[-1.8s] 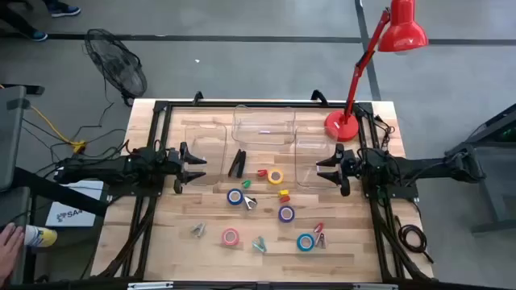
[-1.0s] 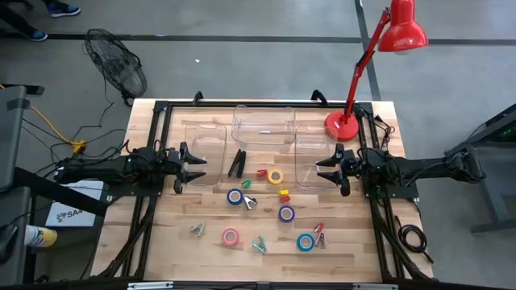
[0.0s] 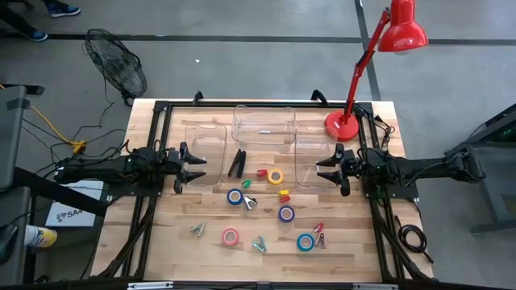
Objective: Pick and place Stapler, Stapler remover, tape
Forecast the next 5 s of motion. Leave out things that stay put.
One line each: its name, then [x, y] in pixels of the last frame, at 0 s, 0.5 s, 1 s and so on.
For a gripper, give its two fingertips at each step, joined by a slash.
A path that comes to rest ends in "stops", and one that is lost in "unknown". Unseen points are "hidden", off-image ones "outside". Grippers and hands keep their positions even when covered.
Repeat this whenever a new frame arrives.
robot's left gripper: [207, 164]/[206, 175] [207, 164]/[206, 175] [207, 164]/[206, 175] [207, 164]/[206, 175] [207, 164]/[206, 175] [207, 164]/[206, 175] [204, 159]/[203, 170] [195, 158]/[195, 167] [198, 166]/[204, 172] [198, 190]/[207, 194] [194, 210]/[203, 214]

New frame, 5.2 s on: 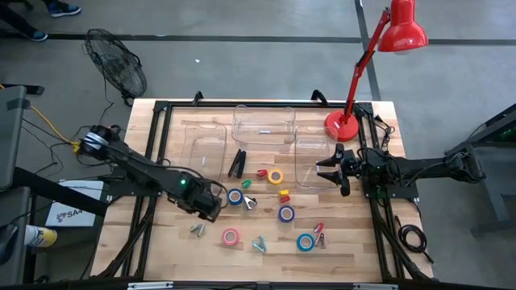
robot's left gripper: [194, 210]/[204, 215] [193, 216]/[207, 224] [191, 221]/[205, 231] [190, 225]/[203, 235] [194, 228]/[199, 232] [197, 222]/[202, 224] [189, 166]/[195, 168] [196, 150]/[201, 152] [204, 157]/[207, 160] [203, 157]/[208, 162] [201, 154]/[207, 163]

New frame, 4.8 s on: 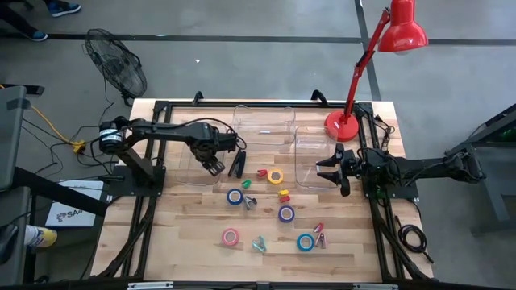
robot's left gripper: [202, 157]/[207, 162] [197, 150]/[208, 163] [221, 147]/[234, 157] [233, 151]/[246, 161] [233, 155]/[246, 165] [232, 153]/[245, 162] [231, 156]/[244, 165] [238, 167]/[247, 173] [242, 161]/[248, 167] [251, 135]/[254, 144] [259, 123]/[259, 132]

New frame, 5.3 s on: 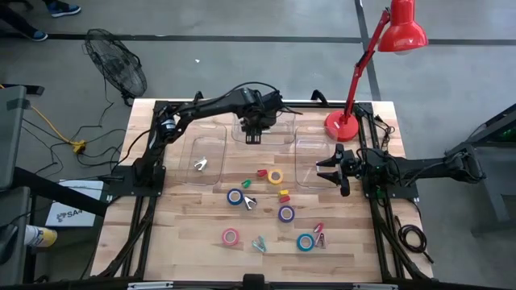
robot's left gripper: [256, 122]/[255, 131] [253, 128]/[253, 136] [253, 132]/[252, 140] [252, 130]/[250, 140] [250, 127]/[248, 139] [247, 128]/[250, 141] [246, 150]/[252, 163] [241, 165]/[249, 176] [242, 174]/[250, 185] [242, 177]/[250, 188] [243, 181]/[248, 188]

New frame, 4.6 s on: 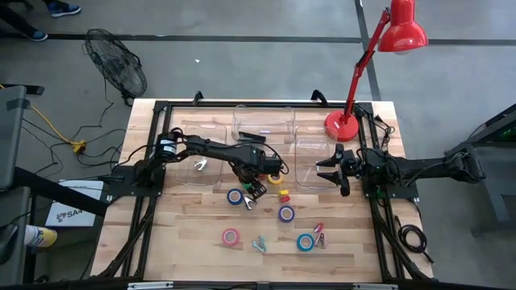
robot's left gripper: [242, 178]/[250, 188] [244, 181]/[248, 187] [246, 178]/[247, 180] [253, 142]/[255, 145] [250, 124]/[251, 127] [244, 123]/[244, 126] [242, 124]/[243, 127] [242, 121]/[243, 129] [242, 120]/[243, 128] [249, 124]/[250, 132] [254, 145]/[254, 154]

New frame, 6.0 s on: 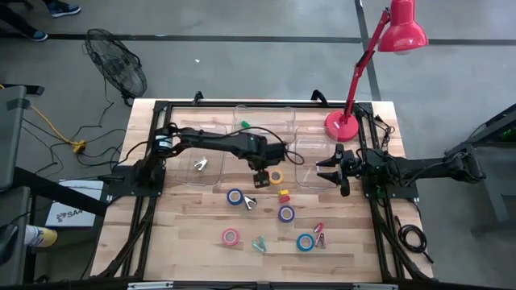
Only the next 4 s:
robot's left gripper: [260, 162]/[263, 175] [262, 163]/[264, 176] [261, 165]/[263, 177] [261, 170]/[262, 176] [259, 171]/[259, 175] [261, 160]/[262, 164] [259, 137]/[260, 141] [253, 125]/[254, 129] [251, 118]/[253, 122]

